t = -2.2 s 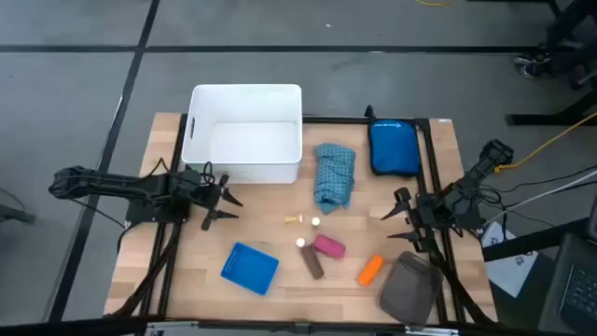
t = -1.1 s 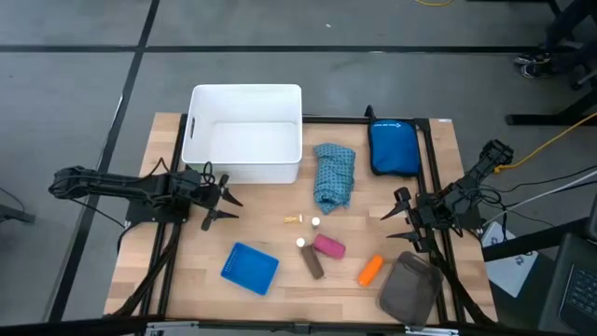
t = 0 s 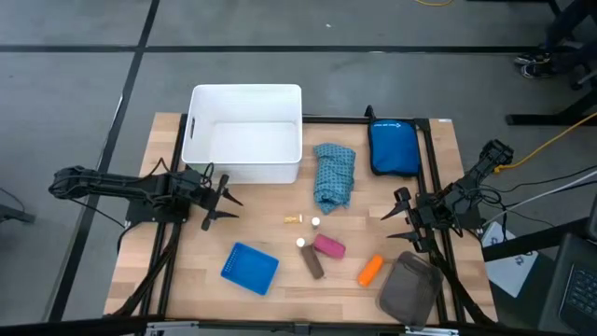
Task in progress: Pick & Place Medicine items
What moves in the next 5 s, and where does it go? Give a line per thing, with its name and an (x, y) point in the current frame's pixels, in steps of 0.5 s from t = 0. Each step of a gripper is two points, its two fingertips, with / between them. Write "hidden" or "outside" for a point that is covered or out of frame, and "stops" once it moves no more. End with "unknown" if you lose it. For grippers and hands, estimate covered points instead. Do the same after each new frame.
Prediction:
left gripper: (243, 205)/(239, 217) (242, 208)/(236, 220) (236, 201)/(231, 214) (236, 192)/(232, 205) (238, 185)/(236, 199) (241, 187)/(237, 200) (244, 192)/(241, 205) (252, 199)/(248, 211) (273, 208)/(271, 222) (295, 212)/(293, 226) (300, 212)/(298, 226)
right gripper: (381, 219)/(386, 237) (381, 219)/(386, 237) (381, 219)/(386, 237) (381, 219)/(386, 237) (381, 218)/(386, 236) (381, 209)/(386, 227) (382, 195)/(385, 211) (382, 187)/(383, 203) stops

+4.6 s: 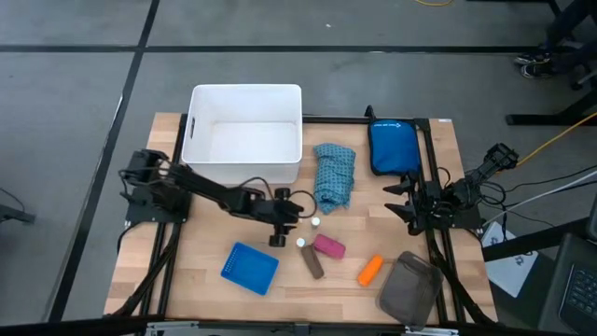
yellow medicine vial with white cap: (293, 219) (293, 219) (293, 219) (293, 219) (293, 219) hidden (287, 231) (261, 254) (259, 263) (258, 268) (258, 268)
left gripper: (300, 213)/(298, 228) (300, 211)/(298, 225) (299, 211)/(297, 224) (297, 213)/(295, 224) (295, 215)/(294, 224) (293, 215)/(292, 222) (288, 227)/(285, 233) (261, 249)/(257, 256) (259, 258)/(256, 264) (262, 257)/(254, 271) (277, 242)/(268, 259)

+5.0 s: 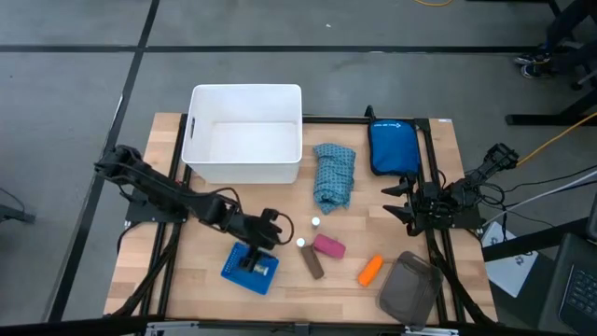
tan medicine vial with white cap: (300, 244) (300, 244) (300, 244) (300, 244) (300, 244) (300, 244) (300, 244) (301, 242) (284, 247) (267, 253) (250, 253)
left gripper: (277, 242)/(268, 259) (294, 234)/(285, 252) (307, 229)/(299, 247) (307, 230)/(299, 248) (307, 232)/(299, 248) (307, 233)/(299, 248) (306, 235)/(300, 247) (304, 239)/(301, 245) (286, 245)/(283, 251) (268, 251)/(264, 257) (252, 251)/(247, 258)

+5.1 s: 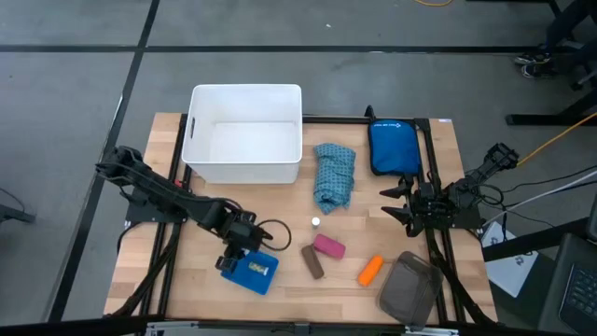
tan medicine vial with white cap: (246, 253) (243, 269) stops
left gripper: (249, 251)/(243, 258) (262, 244)/(251, 256) (298, 214)/(294, 229) (306, 215)/(301, 230) (314, 216)/(309, 231) (320, 217)/(314, 231) (319, 218)/(315, 230) (316, 220)/(313, 228) (317, 220)/(314, 227) (301, 227)/(297, 234) (274, 239)/(269, 246)

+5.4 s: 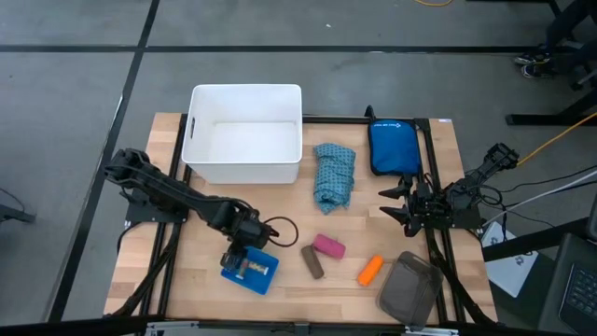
pink bandage roll: (329, 246) (329, 246) (329, 246) (329, 246) (329, 246) (329, 247) (329, 248) (328, 248) hidden hidden (393, 245)
brown bandage roll: (312, 261) (312, 261) (312, 261) (312, 261) (312, 261) (312, 261) (312, 261) (310, 263) (301, 270) (297, 273) (297, 273)
left gripper: (252, 249)/(246, 256) (273, 242)/(266, 255) (304, 231)/(296, 247) (307, 219)/(301, 234) (304, 220)/(299, 236) (300, 220)/(295, 237) (294, 220)/(290, 236) (290, 219)/(285, 235) stops
right gripper: (378, 193)/(379, 208) (379, 194)/(382, 209) (376, 193)/(379, 209) (354, 201)/(355, 218) (337, 222)/(340, 240) (330, 233)/(332, 250) (331, 237)/(330, 253) (332, 240)/(328, 254) (337, 235)/(334, 248) (355, 234)/(352, 247) (396, 240)/(389, 252)

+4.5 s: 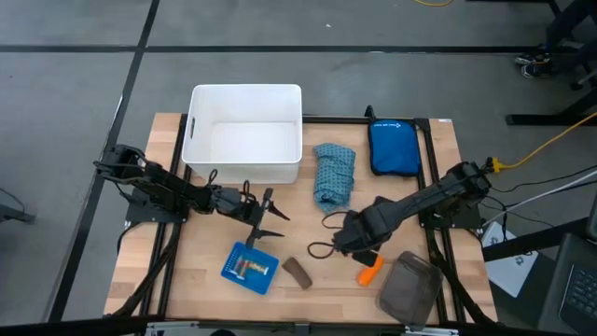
pink bandage roll: hidden (393, 245) (403, 263) (410, 272) stops
left gripper: (290, 220)/(285, 236) (290, 220)/(284, 236) (290, 220)/(284, 236) (290, 220)/(284, 236) (290, 220)/(284, 236) (290, 220)/(284, 236) (290, 219)/(284, 235) (290, 218)/(284, 234) (287, 224)/(280, 239) (283, 229)/(277, 244) (275, 231)/(269, 248)
right gripper: (355, 234)/(352, 247) (396, 240)/(389, 252) (408, 257)/(399, 269) (415, 266)/(405, 279) (416, 262)/(404, 278) (401, 259)/(389, 277) (360, 253)/(355, 271) (320, 248)/(321, 264) (307, 247)/(305, 264) (302, 248)/(295, 264) (300, 248)/(294, 264)

